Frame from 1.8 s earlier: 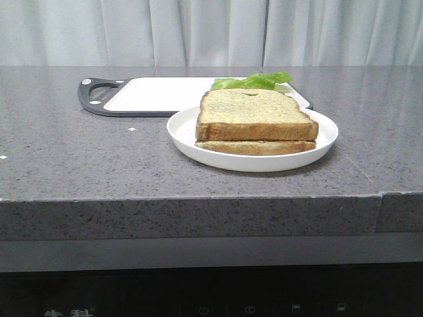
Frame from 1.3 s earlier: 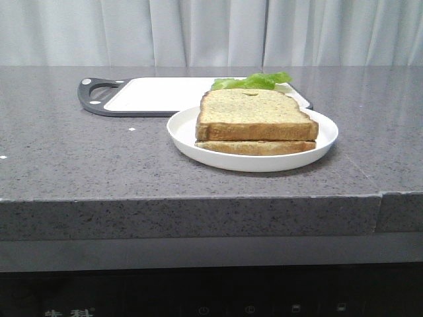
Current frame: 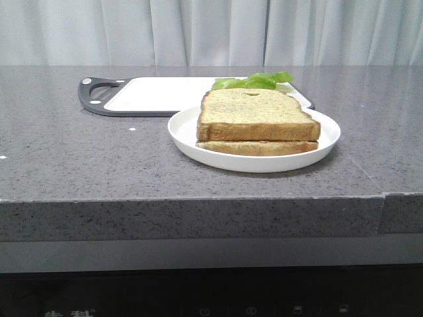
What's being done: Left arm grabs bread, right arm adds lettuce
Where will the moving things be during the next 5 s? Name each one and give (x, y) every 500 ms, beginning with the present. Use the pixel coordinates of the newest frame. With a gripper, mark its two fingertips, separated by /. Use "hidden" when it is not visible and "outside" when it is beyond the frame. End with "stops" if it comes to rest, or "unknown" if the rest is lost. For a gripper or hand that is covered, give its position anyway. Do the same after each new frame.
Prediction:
top slice of bread: (254, 115) (254, 115) (254, 115) (254, 115) (254, 115) (257, 115) (219, 74) (108, 19) (21, 0) (0, 0) (0, 0)
green lettuce leaf: (253, 85) (253, 85) (253, 85) (253, 85) (253, 85) (253, 85) (253, 85) (253, 85) (253, 85) (257, 64) (263, 29)
left gripper: outside outside outside outside (186, 116)/(255, 110) (205, 111)/(239, 107) (183, 50)/(192, 50) outside outside outside outside
right gripper: outside outside outside outside outside outside outside outside (271, 69)/(302, 57) (274, 55)/(298, 45) (280, 29)/(292, 25)

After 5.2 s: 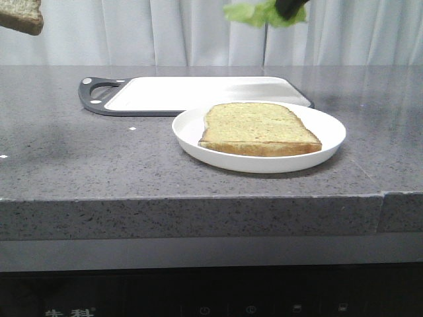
top slice of bread: (0, 0) (0, 0) (0, 0) (13, 15) (109, 25) (242, 19) (271, 68) (275, 86) (267, 85) (269, 92) (269, 93)
green lettuce leaf: (266, 13) (257, 60) (255, 98) (258, 113) (258, 113) (257, 114) stops
left gripper: outside outside outside outside outside outside (233, 81)/(243, 69) (225, 77)/(236, 67) (212, 64)/(225, 53) (198, 35)/(214, 24) outside
right gripper: (283, 17)/(289, 16) (280, 66)/(286, 67) (273, 101)/(281, 100) (266, 108)/(275, 103) outside outside outside outside outside outside outside

